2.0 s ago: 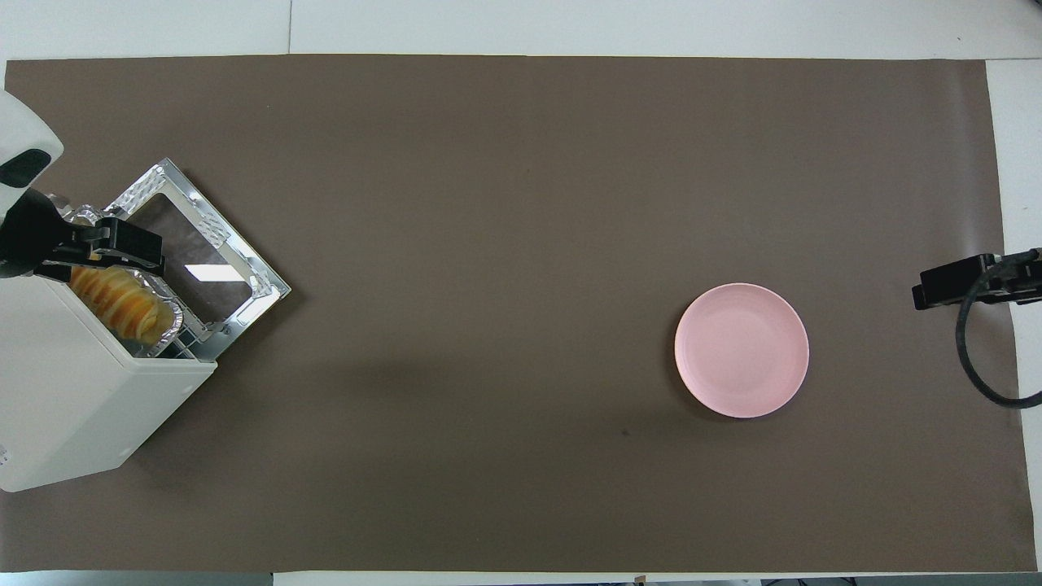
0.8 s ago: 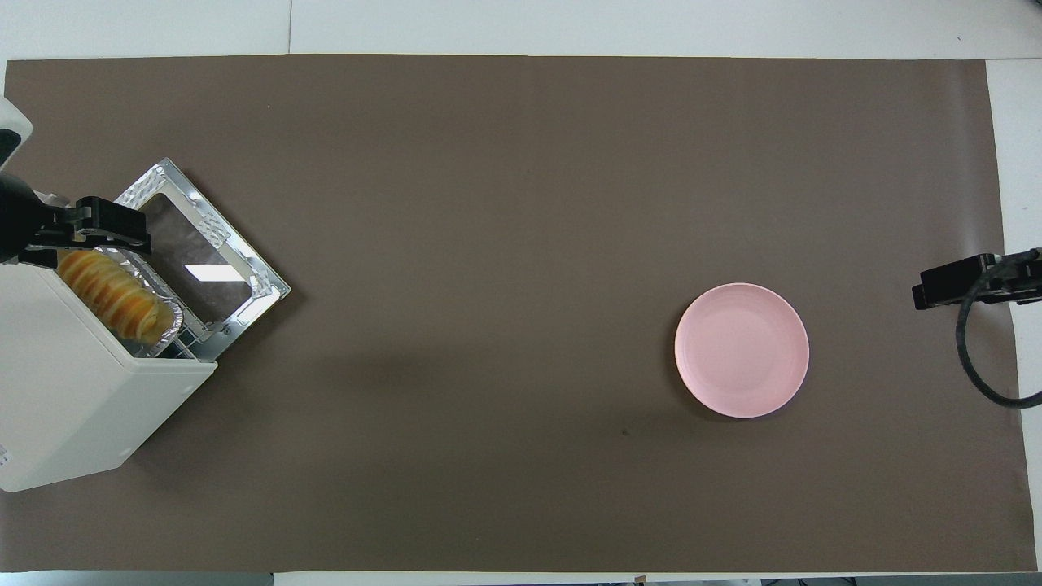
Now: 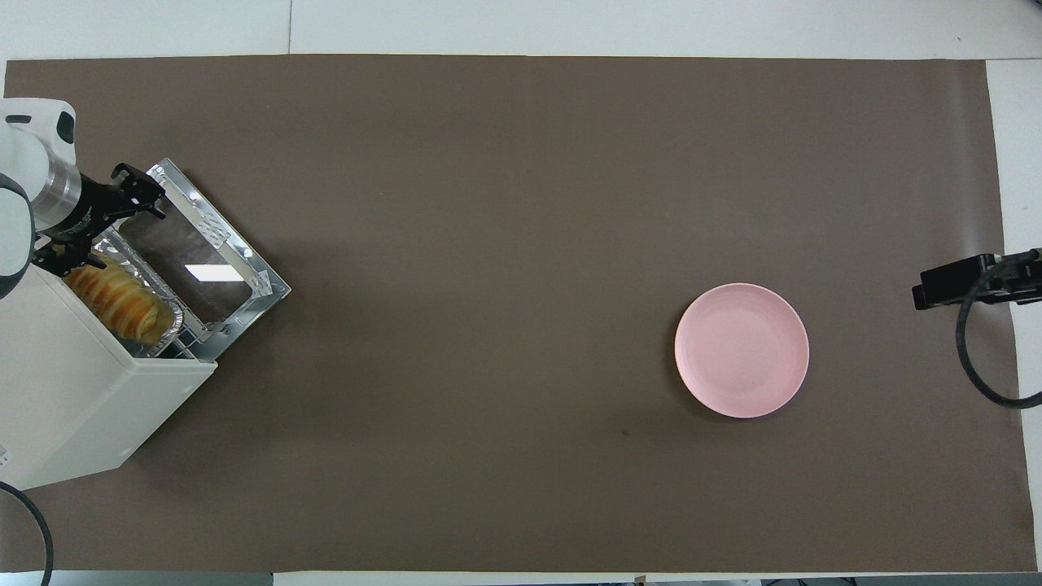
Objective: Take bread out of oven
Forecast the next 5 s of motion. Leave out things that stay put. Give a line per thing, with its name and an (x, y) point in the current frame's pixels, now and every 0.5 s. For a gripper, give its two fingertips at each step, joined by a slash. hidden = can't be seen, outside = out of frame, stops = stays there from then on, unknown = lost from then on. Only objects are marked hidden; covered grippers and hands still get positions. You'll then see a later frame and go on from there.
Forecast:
foil tray: (116, 295) (116, 295) (122, 292) (183, 269) (285, 269) (426, 300) (477, 317) (477, 317) (477, 317) (477, 317) hidden
golden bread loaf: (116, 295) (116, 295) (120, 292) (190, 262) (292, 260) (426, 293) (477, 313) (477, 313) (477, 313) (477, 313) hidden
robot's left gripper: (148, 214)/(94, 260) (163, 228)/(115, 274) (162, 253)/(145, 271) (203, 235)/(202, 236) (416, 249)/(416, 249) (506, 307)/(506, 307) (524, 285)/(491, 290) (372, 225)/(304, 248) (227, 295)/(143, 319) (163, 292)/(74, 315) (169, 291)/(80, 309)
robot's right gripper: (1017, 292)/(921, 297) (1017, 292)/(921, 297) (1017, 292)/(921, 297) (1017, 292)/(921, 297) (1017, 292)/(921, 297) (1016, 292)/(921, 297) (1017, 292)/(921, 297) (972, 283)/(877, 295) (794, 272)/(708, 285) (597, 296)/(525, 304) (526, 294)/(464, 298)

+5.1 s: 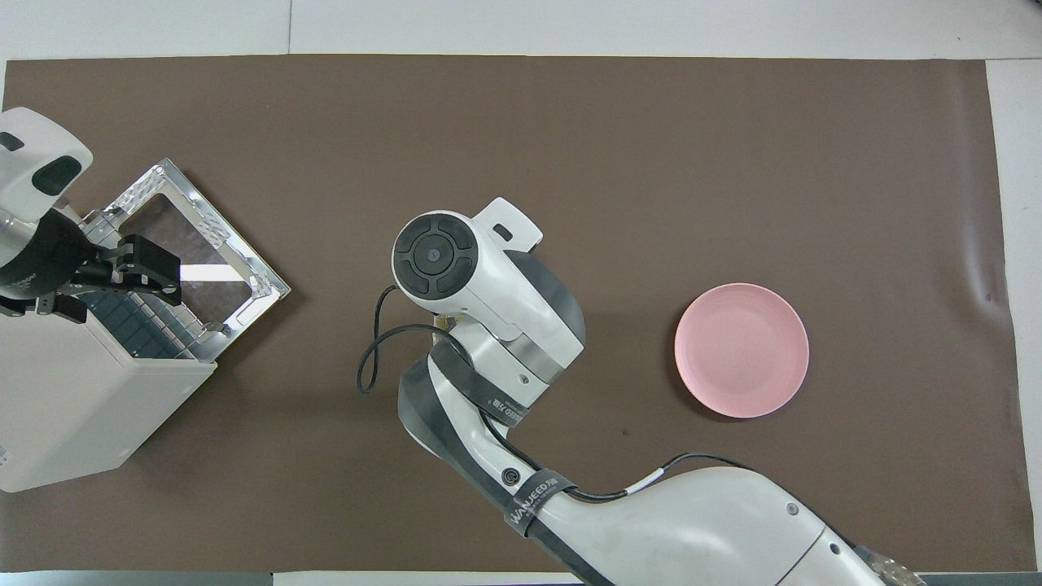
foil tray: hidden (477, 317) (477, 317) (477, 317) (477, 317) (475, 305) (506, 279) (597, 223) (728, 193) (763, 188) (759, 181)
golden bread loaf: hidden hidden (477, 313) (477, 313) (477, 312) (479, 303) (511, 276) (599, 221) (723, 193) (756, 188) (754, 181)
robot's right gripper: (521, 288)/(460, 291) (525, 277)/(465, 280) (553, 257)/(493, 259) (557, 269)/(505, 275) (525, 264)/(510, 266) (522, 261)/(519, 261) (563, 227)/(561, 227) (686, 159)/(683, 159) (782, 144)/(780, 144) (801, 146)/(798, 146) (796, 138)/(793, 139)

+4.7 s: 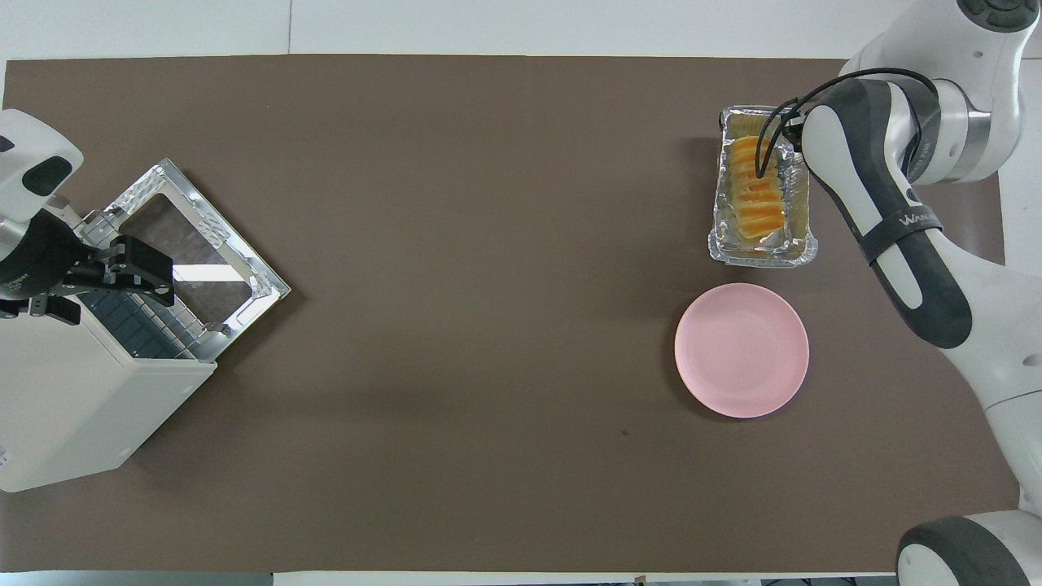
golden bread loaf: (757, 187) (752, 176) (751, 176) (751, 176) (751, 176) (751, 176) (751, 176) (762, 182) (781, 221) (780, 287) (768, 327)
robot's right gripper: (796, 145)/(794, 146) (799, 136)/(793, 136) (826, 136)/(774, 140) (797, 135)/(739, 141) (779, 144)/(729, 149) (772, 150)/(724, 156) (756, 157)/(738, 160) (757, 166)/(752, 166) (790, 188)/(784, 189) (780, 278)/(775, 279) (760, 324)/(755, 324)

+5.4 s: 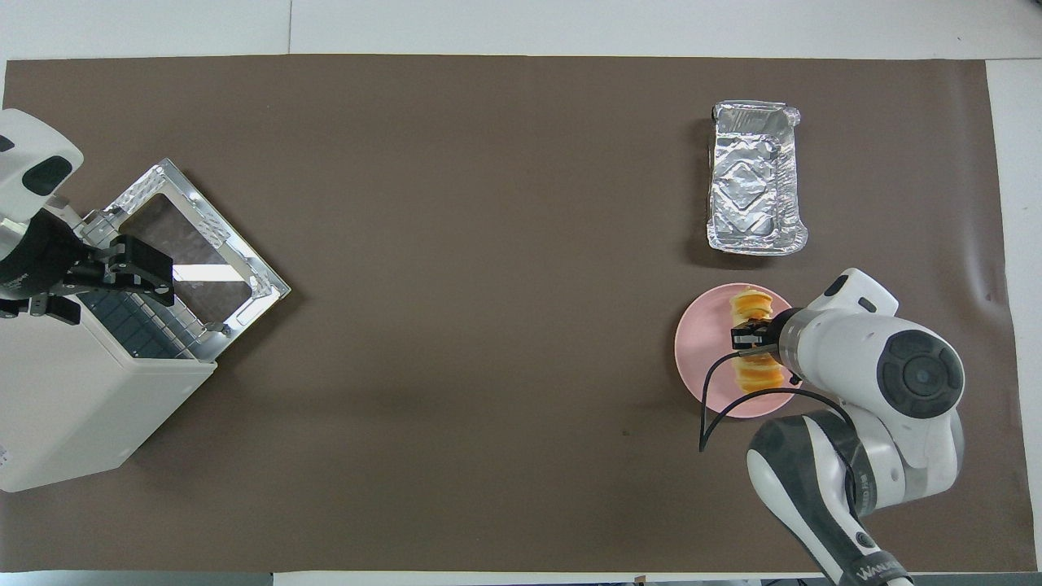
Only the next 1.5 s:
robot's right gripper: (759, 327)/(734, 329) (781, 323)/(719, 328) (856, 282)/(779, 292) (963, 255)/(869, 269)

